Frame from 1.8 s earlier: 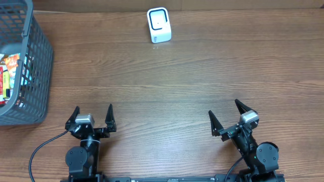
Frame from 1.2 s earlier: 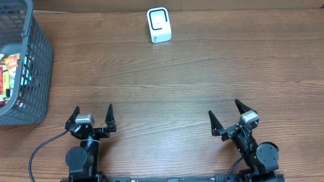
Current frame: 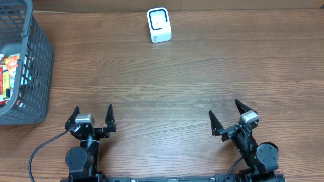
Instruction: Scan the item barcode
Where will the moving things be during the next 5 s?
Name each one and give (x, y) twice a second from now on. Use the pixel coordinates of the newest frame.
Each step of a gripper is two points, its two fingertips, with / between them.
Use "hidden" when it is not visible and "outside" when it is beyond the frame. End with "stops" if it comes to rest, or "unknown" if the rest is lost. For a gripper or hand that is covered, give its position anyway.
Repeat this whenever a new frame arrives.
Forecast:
robot's left gripper: (83, 106)/(110, 107) (83, 106)/(110, 107) (81, 103)/(109, 104) (38, 117)/(90, 120) outside/(48, 57) (52, 26)/(87, 33) outside outside/(6, 60) (4, 72)/(27, 63) (20, 77)/(40, 68) (26, 77)/(35, 73)

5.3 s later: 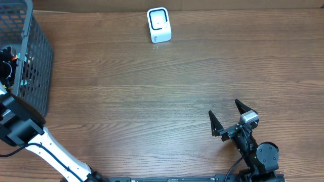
teal packet: (14, 70) (28, 47) (43, 24) (112, 58) (182, 92) (200, 104) (203, 109) (203, 108) (201, 106) stops
small orange packet: (12, 62) (24, 49) (36, 36) hidden hidden hidden hidden hidden (201, 105) (196, 104) (183, 100)
robot's left gripper: (24, 78)/(34, 73) outside (46, 47)/(64, 46) (147, 69)/(159, 73) (185, 97)/(195, 103) (194, 109)/(204, 115) (190, 107)/(210, 119) (191, 95)/(213, 107) (192, 93)/(211, 103) (194, 99)/(207, 106) (200, 103)/(200, 103)

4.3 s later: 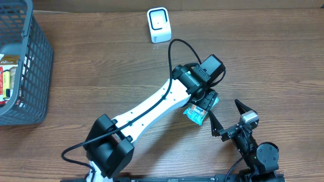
small orange packet: (201, 106) (188, 102) (176, 97) (165, 95) (161, 99) (157, 103) (153, 106) stops
robot's left gripper: (194, 96)/(210, 104) (200, 103)/(203, 105) (192, 98)/(192, 98) (166, 89)/(166, 89) (154, 98)/(154, 98) (149, 102)/(156, 103) (150, 99)/(160, 101) (146, 98)/(156, 99) (150, 106)/(158, 107) (145, 100)/(156, 101) (146, 103)/(156, 104)

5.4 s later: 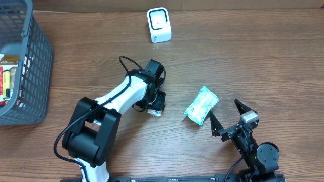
robot's left gripper: (154, 106)/(162, 108) (154, 107)/(159, 108) (151, 109)/(156, 111) (150, 108)/(158, 111) (153, 107)/(161, 110) (153, 100)/(165, 103) (172, 84)/(183, 86) (181, 88)/(193, 91) (182, 91)/(194, 95) (181, 93)/(194, 97) (177, 91)/(200, 98)

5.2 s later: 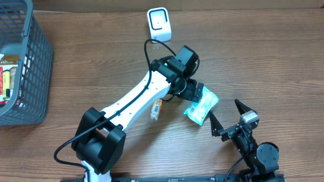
teal packet: (201, 106) (201, 106) (201, 106) (201, 106) (196, 102) (182, 93) (169, 84) (146, 80) (138, 88) (137, 93) (135, 99)
robot's left gripper: (178, 91)/(199, 97) (184, 95)/(204, 102) (183, 95)/(205, 102) (184, 97)/(206, 103) (188, 106)/(206, 112) (196, 108)/(200, 109) (188, 88)/(188, 88) (140, 82)/(140, 82) (136, 93)/(136, 93) (135, 95)/(136, 95) (132, 102)/(138, 102)

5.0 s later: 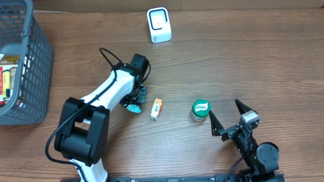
robot's left gripper: (132, 102)/(138, 102) (126, 91)/(145, 93) (131, 75)/(152, 77) (110, 69)/(133, 68) (92, 82)/(114, 78) (119, 96)/(135, 94) (134, 100)/(148, 101) (125, 84)/(143, 85) (99, 67)/(121, 67) (78, 69)/(104, 65) (49, 82)/(76, 69)

